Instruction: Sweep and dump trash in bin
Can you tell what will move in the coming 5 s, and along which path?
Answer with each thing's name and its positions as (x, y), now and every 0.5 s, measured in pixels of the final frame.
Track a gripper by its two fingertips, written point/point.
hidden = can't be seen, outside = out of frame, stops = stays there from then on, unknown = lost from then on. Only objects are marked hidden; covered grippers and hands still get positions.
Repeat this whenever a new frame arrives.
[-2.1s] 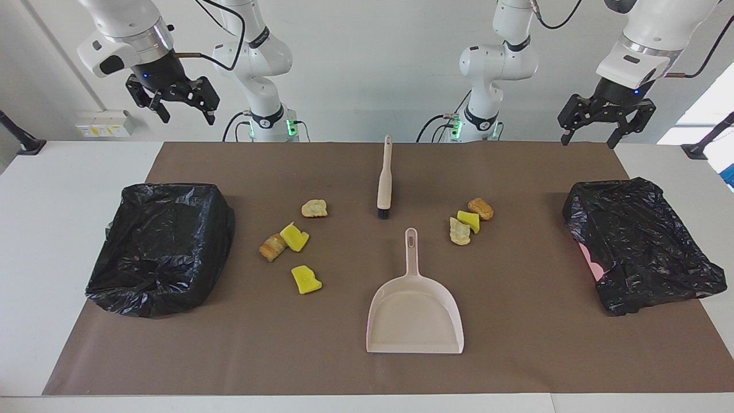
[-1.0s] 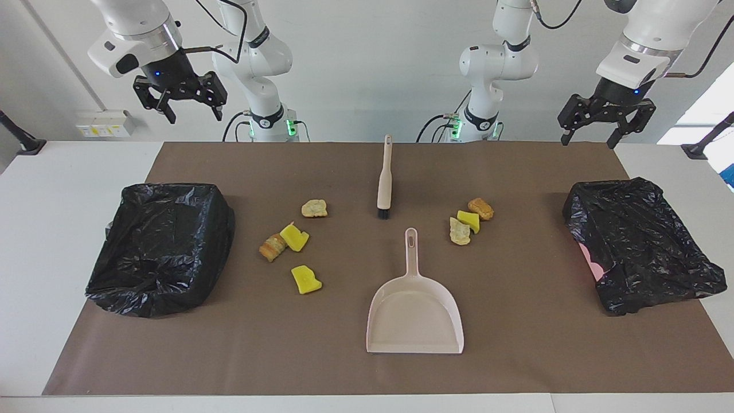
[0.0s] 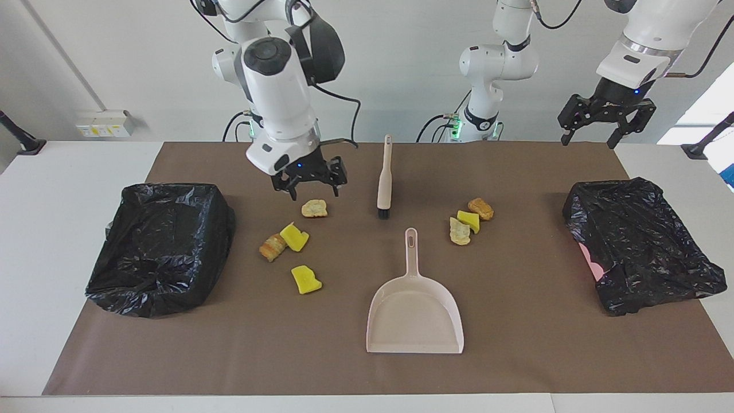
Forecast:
pink dustpan: (414, 310) (414, 310) (414, 310) (415, 310) (411, 310) (389, 303) (358, 272) (349, 262) (341, 249) (343, 237) (345, 240)
robot's left gripper: (567, 143)/(611, 145) (567, 142)/(610, 144) (565, 140)/(607, 142) (563, 139)/(605, 142) (560, 140)/(603, 142) (500, 140)/(539, 147) (415, 148)/(448, 152) (376, 158)/(404, 161) (380, 158)/(401, 160) (385, 157)/(394, 158) (394, 160)/(402, 160)
robot's right gripper: (298, 199)/(336, 195) (357, 241)/(393, 238) (400, 253)/(433, 249) (403, 261)/(419, 259) (395, 260)/(407, 260) (348, 232)/(361, 230) (315, 218)/(327, 212) (294, 222)/(302, 213) (291, 217)/(297, 206) (292, 217)/(297, 207) (295, 221)/(299, 211)

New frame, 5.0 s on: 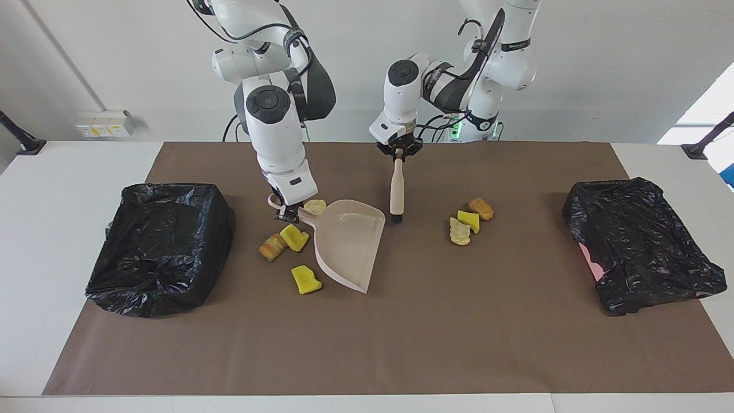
pink dustpan: (345, 240) (352, 233) (369, 219) (383, 217) (383, 217) (383, 217) (384, 219) (385, 218) (387, 220) (391, 223) (393, 226)
beige hand brush: (397, 187) (440, 193) (474, 199) (517, 208) (520, 210) (500, 201) (481, 200) (466, 202) (435, 207) (412, 201) (406, 197)
brown potato: (481, 209) (481, 209) (481, 209) (481, 209) (481, 209) (481, 209) (468, 210) (453, 212) (423, 215) (398, 211) (388, 210)
yellow sponge piece: (469, 220) (469, 220) (469, 220) (469, 220) (469, 220) (469, 220) (458, 219) (441, 221) (417, 230) (402, 230) (401, 233)
small croissant: (459, 232) (459, 232) (459, 232) (459, 232) (459, 232) (459, 232) (456, 233) (454, 234) (428, 242) (407, 244) (399, 247)
robot's left gripper: (394, 160)/(402, 160) (434, 161)/(443, 161) (489, 170)/(497, 169) (505, 173)/(513, 172) (505, 177)/(514, 176) (478, 174)/(485, 171) (454, 175)/(461, 173) (437, 182)/(444, 180) (424, 178)/(431, 178) (401, 170)/(408, 171) (403, 166)/(410, 167)
robot's right gripper: (295, 222)/(299, 211) (306, 224)/(308, 214) (332, 209)/(333, 200) (339, 211)/(340, 202) (339, 211)/(340, 202) (339, 211)/(340, 202) (341, 212)/(342, 203) (343, 212)/(344, 203) (343, 214)/(344, 205) (347, 217)/(348, 208) (350, 219)/(351, 210)

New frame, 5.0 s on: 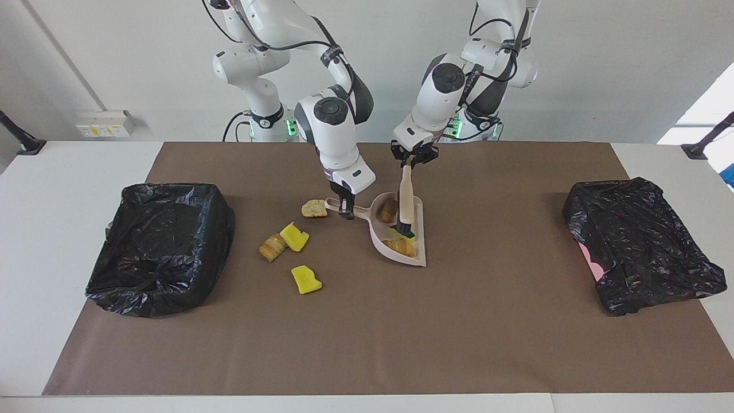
pink dustpan: (393, 226) (388, 229) (383, 229) (299, 218) (237, 210) (171, 204) (133, 212) (116, 213) (97, 198) (124, 199) (174, 214)
beige hand brush: (406, 197) (420, 192) (419, 188) (391, 162) (388, 161) stops
brown potato: (388, 210) (382, 213) (378, 213) (297, 200) (236, 192) (176, 186) (154, 195) (180, 217) (182, 211) (180, 206) hidden
yellow sponge piece: (401, 233) (396, 235) (391, 235) (310, 223) (248, 213) (184, 206) (151, 217) (161, 239) (155, 240) (155, 240) hidden
small croissant: (399, 247) (392, 250) (389, 251) (303, 243) (238, 234) (173, 226) (140, 237) (155, 261) (146, 274) stops
robot's left gripper: (403, 166)/(411, 167) (409, 161)/(417, 161) (395, 146)/(402, 145) (381, 135)/(388, 134) (379, 137)/(387, 136) (372, 139)/(394, 137) (388, 161)/(418, 162) (460, 158)/(499, 160) (556, 127)/(600, 128) (577, 122)/(621, 121) (579, 118)/(623, 118)
robot's right gripper: (350, 219)/(351, 210) (341, 225)/(342, 216) (301, 220)/(302, 210) (245, 215)/(248, 204) (180, 207)/(184, 197) (101, 191)/(107, 181) (62, 189)/(70, 179) (53, 184)/(61, 174) (31, 165)/(39, 153) (72, 171)/(81, 161) (128, 183)/(139, 174)

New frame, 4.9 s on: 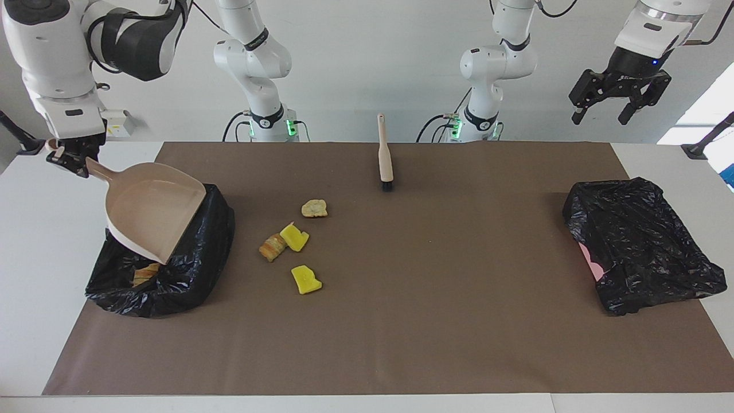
pink dustpan: (150, 205) (236, 237) (280, 249) (368, 262) (397, 269) stops
robot's left gripper: (580, 120)/(623, 119) (589, 113)/(632, 113) (588, 114)/(632, 114) (589, 109)/(633, 109) (592, 109)/(635, 109) (590, 109)/(634, 109) (578, 123)/(623, 124) (481, 184)/(522, 189) (422, 214)/(458, 216) (389, 218)/(420, 220) (386, 220)/(417, 222)
robot's right gripper: (106, 180)/(117, 171) (194, 193)/(206, 186) (297, 207)/(309, 203) (375, 215)/(387, 214) (381, 229)/(400, 229) (376, 189)/(408, 189) (377, 150)/(406, 150) (366, 132)/(393, 132) (373, 138)/(396, 138) (377, 138)/(395, 139) (382, 142)/(389, 142)

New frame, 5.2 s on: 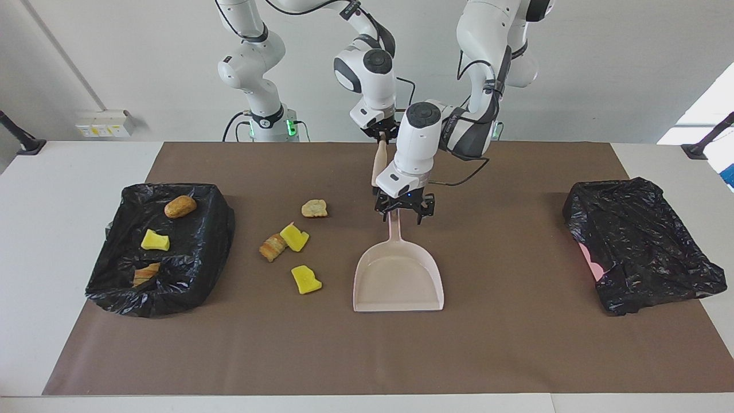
pink dustpan: (397, 272) (397, 272) (397, 272) (394, 273) (397, 258) (400, 244) (400, 238) (397, 229) stops
beige hand brush: (380, 161) (322, 174) (309, 181) (260, 211) (264, 224) (263, 224) (266, 227) (301, 228) (343, 216) (352, 202) (314, 188)
yellow sponge piece: (295, 237) (295, 237) (295, 237) (295, 237) (295, 237) (295, 237) (300, 237) (329, 236) (379, 227) (406, 220) (406, 220)
striped bread roll: (273, 247) (273, 247) (273, 247) (273, 247) (274, 247) (274, 249) (280, 247) (313, 247) (364, 237) (391, 229) (391, 229)
robot's left gripper: (386, 220)/(417, 223) (384, 220)/(414, 221) (390, 221)/(402, 222) (396, 218)/(406, 220) (422, 200)/(432, 205) (436, 199)/(444, 206) (443, 201)/(449, 209) (439, 200)/(443, 207) stops
robot's right gripper: (374, 141)/(381, 142) (327, 149)/(335, 151) (279, 168)/(286, 171) (268, 190)/(276, 192) (270, 197)/(278, 198) (261, 195)/(269, 196) (270, 199)/(278, 200) (314, 199)/(322, 199) (358, 188)/(366, 186) (328, 163)/(336, 163) (307, 151)/(315, 153)

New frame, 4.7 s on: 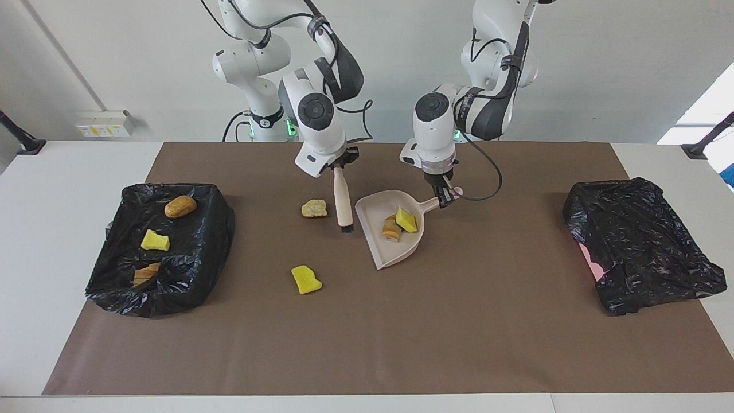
beige hand brush: (342, 197) (293, 182) (289, 183) (293, 198) (356, 215) (325, 218) (288, 238) (306, 255) (363, 245) (380, 215) (374, 196)
pale bread piece: (314, 209) (314, 209) (314, 209) (314, 209) (375, 210) (376, 208) (376, 209) (376, 212) stops
yellow sponge piece: (305, 280) (305, 280) (305, 280) (305, 280) (305, 280) (305, 280) (305, 280) (332, 269) (370, 256) (378, 244) (381, 239)
robot's right gripper: (317, 155)/(326, 156) (299, 154)/(307, 157) (306, 174)/(313, 176) (344, 187)/(352, 188) (353, 180)/(361, 179) (294, 191)/(303, 190) (254, 232)/(264, 230) (304, 237)/(313, 234) (352, 211)/(360, 207) (364, 183)/(371, 178) (354, 170)/(362, 166)

